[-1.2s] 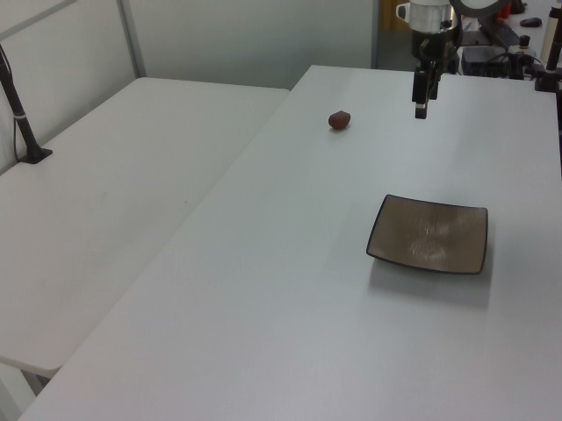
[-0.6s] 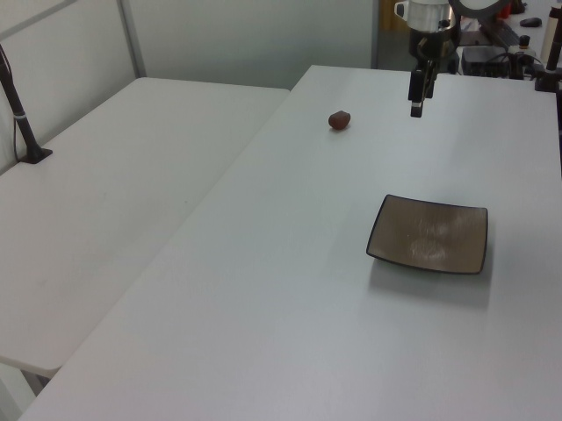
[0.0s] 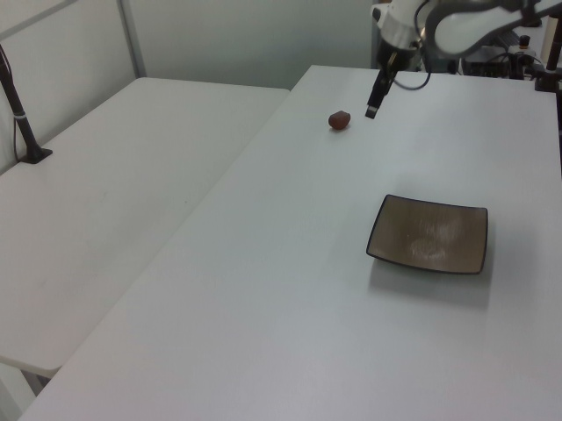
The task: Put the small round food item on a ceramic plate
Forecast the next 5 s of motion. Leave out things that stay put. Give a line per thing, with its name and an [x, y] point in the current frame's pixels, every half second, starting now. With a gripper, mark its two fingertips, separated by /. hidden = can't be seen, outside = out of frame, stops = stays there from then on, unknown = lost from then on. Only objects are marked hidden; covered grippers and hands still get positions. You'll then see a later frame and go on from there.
small reddish-brown round food item: [340, 120] [340, 120] [340, 120] [340, 120] [340, 120] [339, 121] [335, 120] [334, 122] [353, 142] [385, 181] [419, 234]
gripper: [381, 96]/[371, 117] [360, 94]/[355, 119] [343, 99]/[340, 125] [337, 95]/[333, 121] [333, 107]/[331, 131] [331, 122]/[331, 126] [323, 118]/[322, 122] [327, 123]/[325, 127] [342, 143]/[339, 146] [376, 179]/[373, 183] [392, 180]/[382, 200]

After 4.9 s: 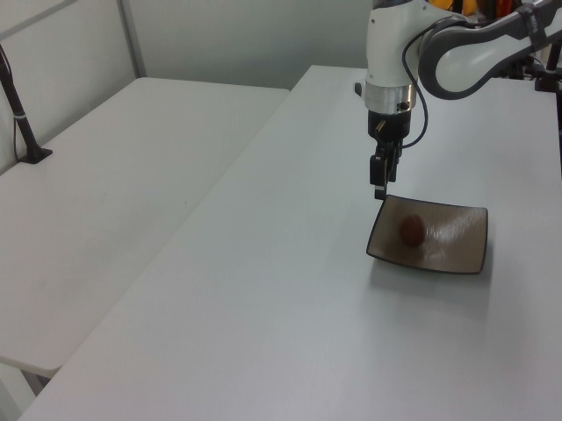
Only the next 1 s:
small reddish-brown round food item: [413, 231] [439, 245] [440, 245]
gripper: [391, 182]/[382, 199] [396, 174]/[385, 196] [414, 132]/[406, 153]

